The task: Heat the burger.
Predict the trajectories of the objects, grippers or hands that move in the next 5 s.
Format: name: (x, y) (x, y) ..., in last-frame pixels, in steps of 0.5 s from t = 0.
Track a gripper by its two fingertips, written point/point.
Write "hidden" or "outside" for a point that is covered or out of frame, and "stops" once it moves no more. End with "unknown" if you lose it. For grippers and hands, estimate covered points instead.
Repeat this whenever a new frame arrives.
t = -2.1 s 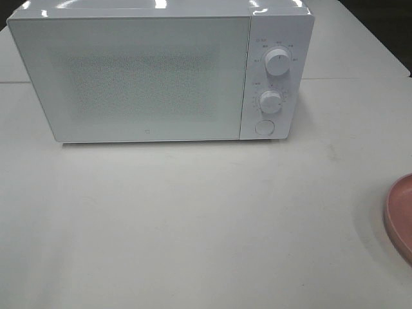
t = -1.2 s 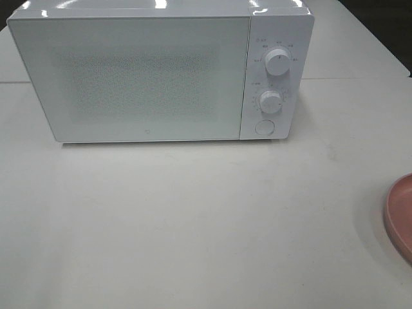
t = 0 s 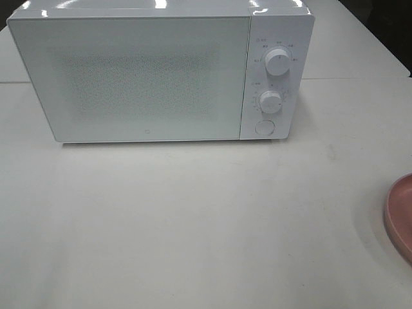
black robot gripper: outside (398, 116)/(401, 104) (384, 111)/(387, 99) (355, 110)/(358, 98) (324, 124)/(326, 112) (295, 146)/(297, 134) (288, 149)/(293, 138) (294, 149)/(300, 139) (305, 150)/(309, 143) (296, 149)/(300, 144) (274, 147)/(277, 142)

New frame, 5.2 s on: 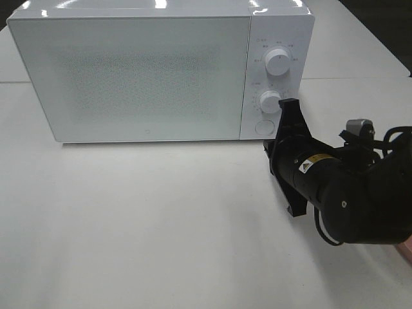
white microwave door: (138, 80) (138, 80) (138, 80) (138, 80) (138, 80) (138, 80) (133, 95) (105, 124) (79, 144) (62, 156) (55, 161)
black robot gripper: (265, 147)/(268, 142) (261, 133)/(264, 129) (254, 134)/(257, 129) (263, 124)/(266, 120) (261, 126)/(265, 122) (260, 128)/(263, 124) (260, 129)/(263, 125) (261, 129)/(264, 125) (261, 137)/(264, 133) (261, 151)/(265, 147) (265, 176)/(270, 171)

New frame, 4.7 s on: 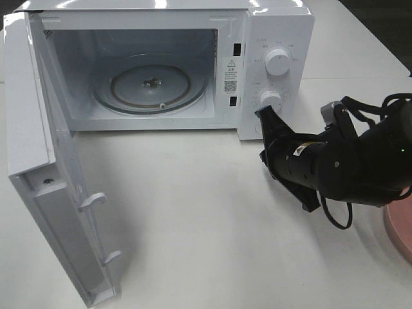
black robot gripper: (261, 157)/(265, 152) (267, 189)/(273, 184) (281, 219)/(301, 218) (343, 221)/(373, 216) (364, 219)/(405, 208) (362, 229)/(406, 211) (362, 236)/(406, 218) (366, 234)/(402, 220) (383, 235)/(397, 228) (393, 233)/(400, 228) (397, 236)/(404, 230)

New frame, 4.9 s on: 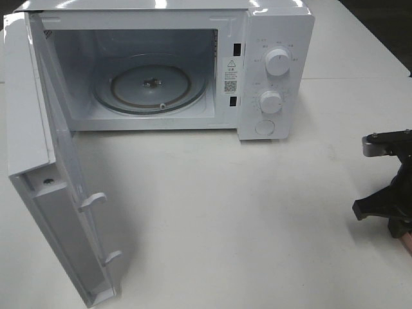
pink plate: (411, 220) hidden hidden hidden (411, 200) (401, 197) (383, 192) (365, 188) (331, 183) (294, 178) (255, 184)
burger: hidden hidden hidden hidden hidden hidden hidden (366, 158) (323, 148) (277, 138) (235, 143)
black robot gripper: (395, 234)/(402, 229) (408, 241)/(411, 235) (411, 235)/(411, 229) (411, 233)/(411, 225) (411, 229)/(411, 218) (407, 219)/(408, 207) (399, 208)/(401, 196) (392, 197)/(394, 186) (357, 186)/(358, 175) (321, 178)/(321, 167) (289, 180)/(288, 169)

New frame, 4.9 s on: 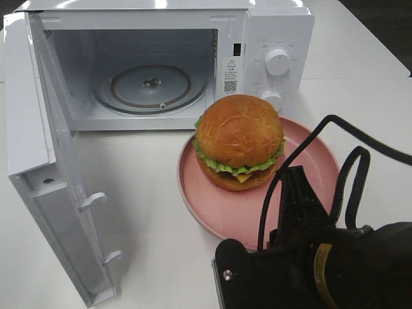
pink plate: (259, 183) (239, 187) (236, 176) (230, 168) (232, 168) (212, 150) (190, 132) (173, 119) (160, 104) (153, 88) (152, 81)
burger: (239, 142) (218, 148) (211, 142) (204, 138) (203, 141) (187, 124) (169, 106) (154, 94) (142, 79) (139, 62) (139, 55)
black robot gripper: (293, 180)/(292, 169) (274, 182)/(272, 172) (270, 162)/(268, 152) (266, 145)/(265, 135) (269, 143)/(268, 133) (247, 127)/(246, 117) (219, 109)/(217, 99) (199, 92)/(198, 83) (184, 75)/(183, 67) (174, 62)/(172, 54) (167, 59)/(165, 50)

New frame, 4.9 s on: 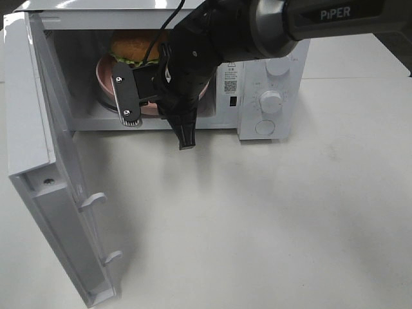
pink plate: (153, 80) (149, 84) (145, 87) stops
burger: (140, 54) (135, 59) (133, 63) stops
black robot gripper: (167, 57)/(166, 48) (165, 64)/(163, 56) (162, 71)/(161, 62) (158, 96)/(158, 59) (165, 136)/(164, 52) (192, 149)/(197, 60) (223, 161)/(236, 72) (262, 174)/(280, 89) (316, 186)/(334, 114) (370, 199)/(387, 139) outside

